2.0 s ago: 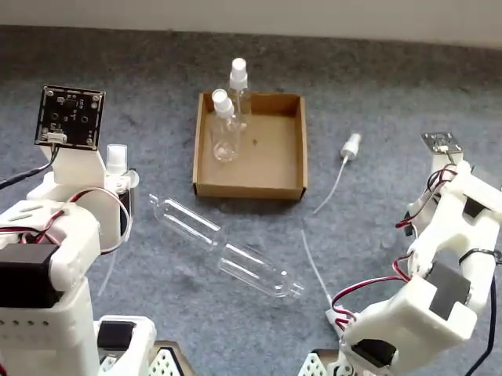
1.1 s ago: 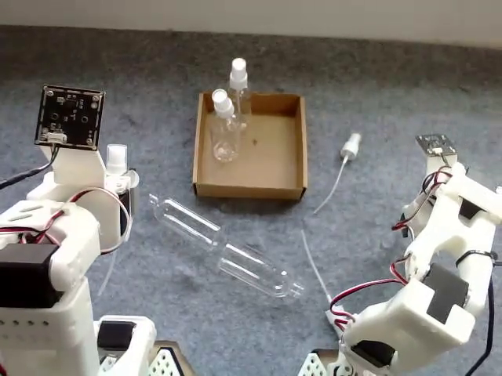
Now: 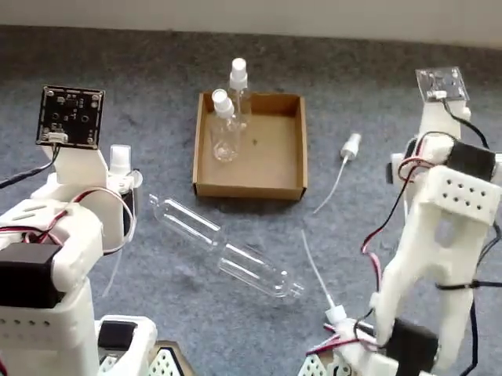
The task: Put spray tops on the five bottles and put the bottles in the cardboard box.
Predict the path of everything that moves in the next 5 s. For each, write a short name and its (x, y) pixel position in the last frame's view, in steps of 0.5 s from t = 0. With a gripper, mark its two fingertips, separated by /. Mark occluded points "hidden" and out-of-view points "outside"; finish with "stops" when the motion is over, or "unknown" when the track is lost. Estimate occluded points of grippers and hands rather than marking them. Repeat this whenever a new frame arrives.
white spray top with tube: (119, 197) (136, 141) (219, 64) (275, 73) (275, 64) (293, 94) (292, 81) (289, 81) (285, 82) (285, 79) (286, 77)
clear plastic bottle: hidden (319, 164) (281, 193) (278, 196) stops
left gripper: (111, 172)/(136, 172) (124, 121)/(156, 124) (194, 42)/(237, 45) (259, 49)/(295, 58) (259, 41)/(296, 49) (282, 72)/(316, 83) (279, 57)/(315, 68) (275, 59)/(310, 69) (271, 60)/(306, 70) (272, 56)/(307, 67) (273, 54)/(308, 65)
right gripper: (405, 172)/(439, 175) (296, 156)/(339, 152) (257, 185)/(300, 170) (254, 186)/(295, 168) stops

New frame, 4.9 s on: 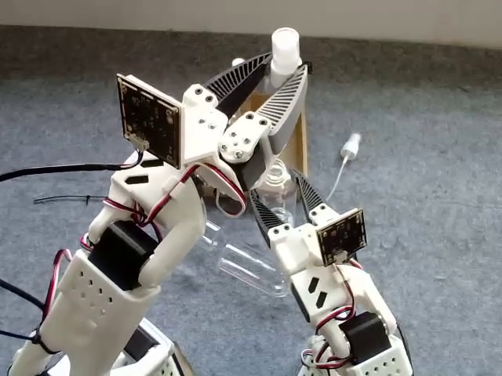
white spray top with tube: (285, 78) (289, 76) (291, 77) (289, 85) (293, 90) (293, 89) (293, 87) (291, 94) (282, 130) (272, 165) (270, 175)
left gripper: (272, 54)/(307, 65) (277, 52)/(312, 63) (280, 53)/(314, 63) (278, 61)/(311, 71) (282, 67)/(315, 77) (283, 65)/(316, 76) (283, 62)/(316, 73) (279, 70)/(312, 81) (268, 109)/(298, 119) (257, 146)/(285, 156) (247, 157)/(280, 166)

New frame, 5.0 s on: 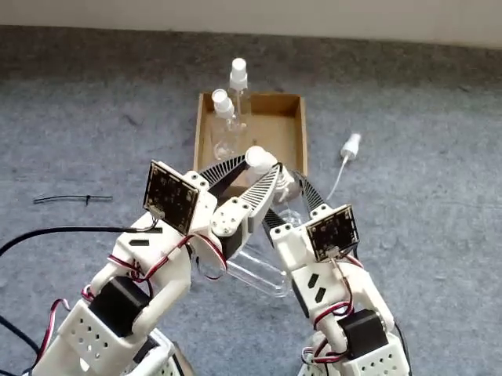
white spray top with tube: (270, 175) (270, 181) (270, 180) (269, 178) (270, 165) (282, 119) (293, 73) (301, 49) (299, 56) (292, 59) (290, 64)
clear plastic bottle: (284, 200) (278, 204) (275, 201) (274, 200) (275, 191) (284, 148) (293, 106) (298, 83) (294, 88) (288, 89) (287, 93)
left gripper: (247, 157)/(279, 165) (251, 161)/(284, 171) (249, 138)/(278, 148) (235, 127)/(264, 136) (222, 114)/(252, 123) (176, 135)/(204, 138) (130, 156)/(156, 154) (104, 170)/(128, 164) stops
right gripper: (258, 191)/(296, 172) (251, 199)/(289, 175) (247, 192)/(286, 168) (246, 191)/(285, 168) (249, 181)/(287, 160) (262, 136)/(298, 122) (275, 90)/(309, 84) (281, 66)/(316, 65) (277, 68)/(312, 71) (272, 70)/(306, 72) (270, 75)/(304, 76)

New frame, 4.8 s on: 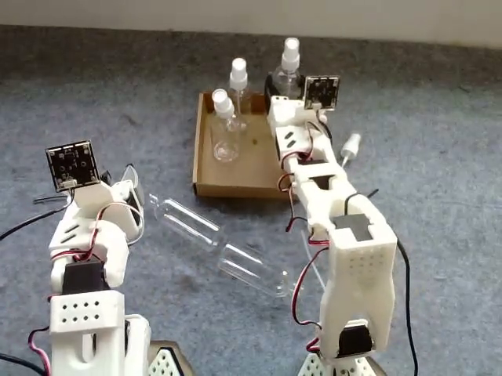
white spray top with tube: (289, 64) (290, 64) (290, 64) (287, 66) (289, 76) (290, 82) (294, 84) (296, 85) hidden hidden (282, 88)
clear plastic bottle: (286, 93) (287, 94) (287, 94) (284, 95) (285, 104) (285, 109) (287, 110) (288, 110) (285, 111) (279, 111) (279, 111)
right gripper: (270, 74)/(304, 76) (271, 75)/(304, 76) (271, 75)/(304, 76) (268, 75)/(302, 76) (270, 74)/(307, 76) (271, 74)/(310, 76) (271, 81)/(311, 82) (271, 86)/(311, 86) (271, 70)/(313, 69) (273, 41)/(317, 41) (280, 11)/(329, 13)

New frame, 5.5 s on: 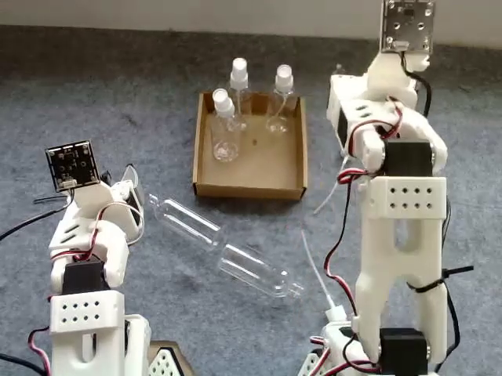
white spray top with tube: (344, 162) (344, 162) (344, 162) (344, 162) (349, 165) (331, 180) (264, 208) (198, 236) (182, 247) (179, 254) (177, 260)
left gripper: (107, 172)/(130, 165) (107, 172)/(130, 165) (106, 172)/(129, 165) (107, 172)/(130, 165) (107, 172)/(130, 165) (107, 172)/(130, 165) outside outside outside outside (82, 205)/(104, 206)
right gripper: (339, 67)/(384, 70) (345, 141)/(383, 144) (332, 161)/(369, 155) (336, 149)/(365, 149) (344, 147)/(366, 150) (323, 162)/(340, 162) (248, 194)/(265, 187) (174, 226)/(191, 213) (204, 235)/(223, 222) (260, 237)/(281, 227) (304, 247)/(327, 239)

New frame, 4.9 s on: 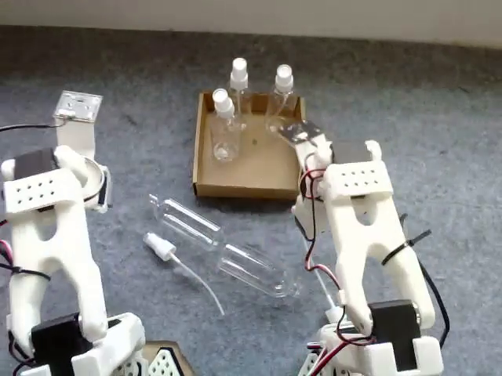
white spray top with tube: (282, 88) (282, 88) (282, 88) (282, 88) (281, 88) (275, 91) (270, 94) (273, 92) stops
white spray top with tube: (177, 260) (177, 260) (177, 260) (177, 260) (176, 260) (172, 261) (169, 262) (169, 262) (169, 262) (169, 262) (166, 266)
white spray top with tube: (329, 298) (329, 298) (329, 298) (328, 298) (328, 296) (330, 289) (332, 284) hidden hidden hidden (174, 202)
left gripper: (78, 202)/(100, 202) (99, 218)/(120, 219) (100, 217)/(122, 219) (100, 217)/(122, 219) (100, 217)/(122, 218) (100, 217)/(122, 218) (100, 216)/(122, 218) outside outside outside outside
right gripper: (304, 239)/(328, 231) (303, 279)/(323, 271) (308, 276)/(326, 268) (311, 279)/(328, 272) (318, 279)/(334, 274) (323, 285)/(337, 280) (318, 283)/(331, 278) (278, 250)/(290, 244) (238, 217)/(250, 209) (196, 197)/(208, 188) (159, 225)/(170, 215)

